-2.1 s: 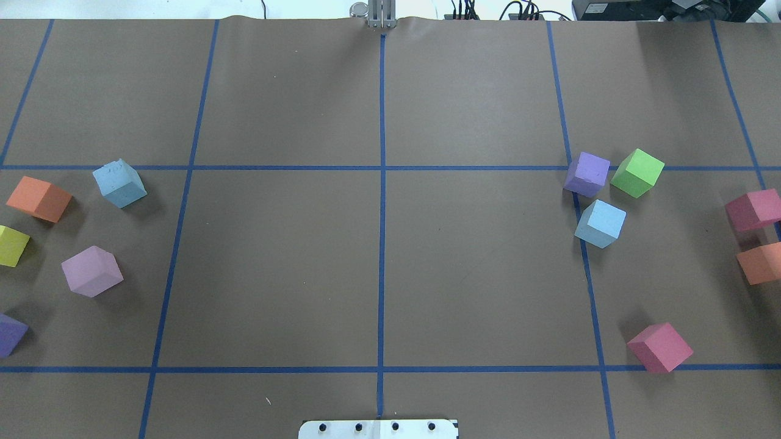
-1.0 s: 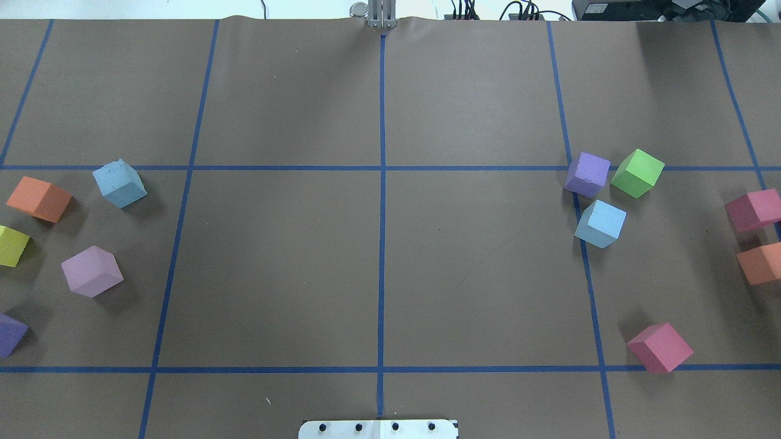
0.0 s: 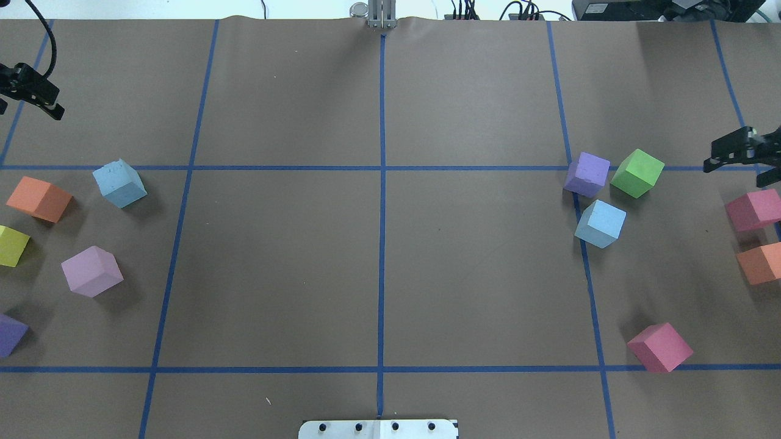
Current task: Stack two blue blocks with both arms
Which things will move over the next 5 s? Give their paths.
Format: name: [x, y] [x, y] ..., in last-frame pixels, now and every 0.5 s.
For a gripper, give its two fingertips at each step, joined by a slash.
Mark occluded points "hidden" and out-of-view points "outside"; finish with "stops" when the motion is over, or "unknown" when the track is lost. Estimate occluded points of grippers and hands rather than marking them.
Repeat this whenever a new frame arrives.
robot's left gripper: [4, 109]/[56, 115] [28, 120]/[78, 124] [42, 121]/[90, 125] stops
robot's right gripper: [711, 168]/[761, 181] [635, 193]/[681, 211] [595, 214]/[640, 231] [592, 222]/[637, 233] [586, 207]/[634, 216] [586, 203]/[634, 213] [585, 203]/[632, 213] stops

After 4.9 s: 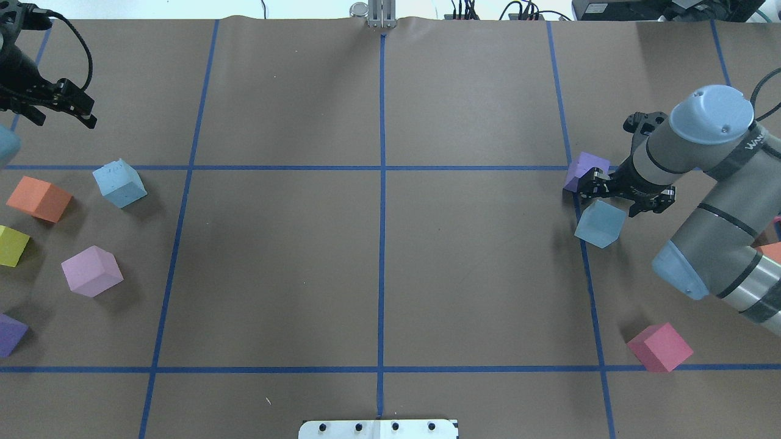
light blue block: [600, 223] [600, 223] [600, 223] [599, 222] [595, 221] [565, 212] [525, 202] [469, 208] [440, 226] [405, 245] [402, 247]
robot's left gripper: [44, 121]/[92, 124] [44, 121]/[91, 125] [43, 122]/[91, 126] [44, 124]/[91, 127] [43, 126]/[90, 129] [39, 129]/[87, 131] [56, 140]/[102, 133] [56, 150]/[102, 132] [79, 174]/[121, 155] [83, 186]/[125, 166] [93, 187]/[134, 167]
robot's right gripper: [584, 202]/[628, 213] [581, 211]/[624, 222] [580, 218]/[620, 229] [578, 219]/[612, 228] [578, 220]/[605, 227] [562, 211]/[590, 218] [504, 198]/[533, 202] [446, 208]/[476, 209] [416, 232]/[447, 231] [386, 246]/[417, 245] [386, 247]/[416, 246]

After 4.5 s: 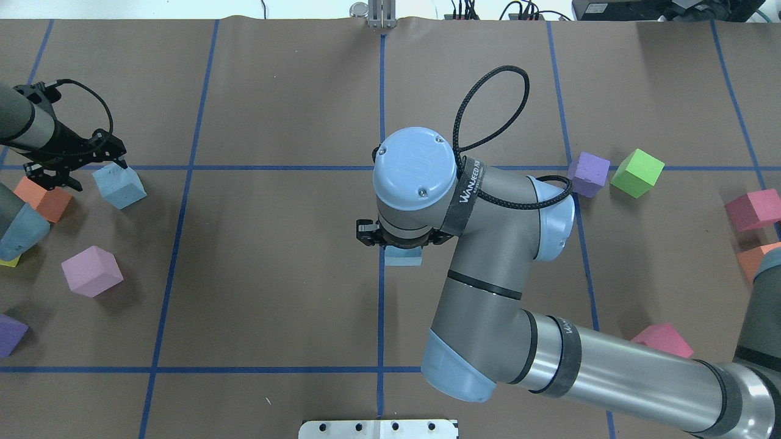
light blue block: [404, 245] [402, 247] [400, 249] [396, 254] [393, 258] [388, 257] [383, 256] stops
light blue block: [120, 183] [120, 183] [120, 183] [123, 183] [127, 183] [132, 180] [135, 178] [136, 178] [141, 174] [163, 165] [216, 157]
robot's left gripper: [83, 186]/[125, 166] [93, 187]/[134, 167] [101, 193]/[140, 175] [112, 192]/[136, 181] [118, 189]/[142, 178] [124, 184]/[148, 173] [127, 184]/[151, 173] [127, 183]/[151, 173] [131, 179]/[156, 168] [188, 161]/[215, 151] [239, 138]/[267, 133]
robot's right gripper: [386, 246]/[416, 245] [386, 247]/[416, 246] [385, 252]/[414, 251] [381, 260]/[410, 259] [378, 260]/[405, 260] [374, 258]/[401, 259] [368, 256]/[395, 257] [364, 256]/[394, 257] [357, 245]/[404, 248] [384, 207]/[433, 214] [455, 164]/[504, 171]

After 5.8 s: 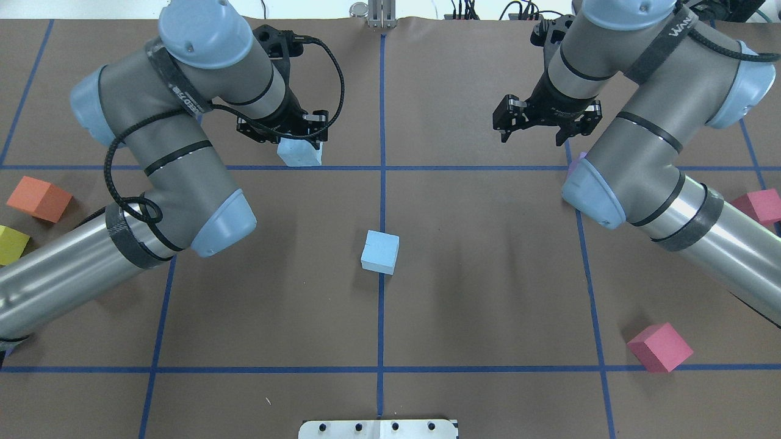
light blue block: [299, 145] [330, 180] [361, 214] [369, 230] [375, 236] stops
robot's left gripper: [316, 158]/[345, 161] [339, 186]/[367, 189] [350, 219]/[378, 220] [355, 230]/[383, 231] [361, 234]/[389, 235] [361, 241]/[392, 242] [355, 242]/[400, 244] [350, 226]/[400, 228] [315, 170]/[366, 171] [180, 96]/[232, 102] [8, 40]/[62, 54]
robot's right gripper: [513, 140]/[562, 143] [518, 143]/[568, 145] [519, 143]/[568, 145] [520, 145]/[570, 147] [519, 146]/[569, 147] [519, 147]/[568, 149] [517, 149]/[567, 150] [516, 150]/[566, 151] [512, 146]/[562, 147] [539, 120]/[588, 118] [611, 90]/[663, 90]

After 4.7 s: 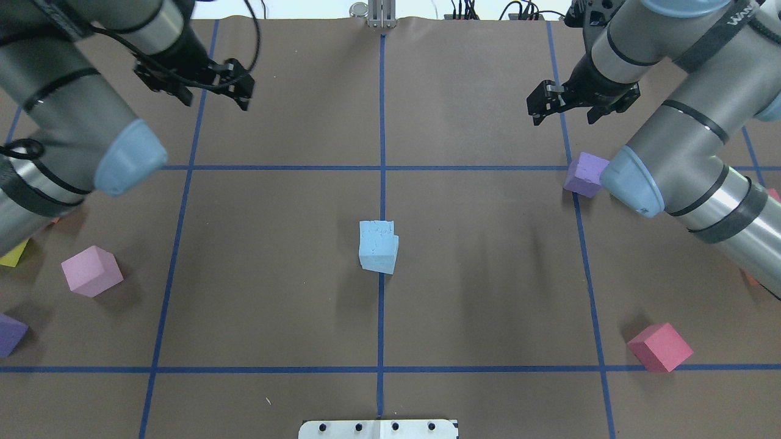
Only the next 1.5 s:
robot's left gripper: [126, 74]/[178, 84] outside/[20, 49] outside outside
robot's right gripper: [552, 110]/[602, 108] [652, 90]/[704, 89] outside outside

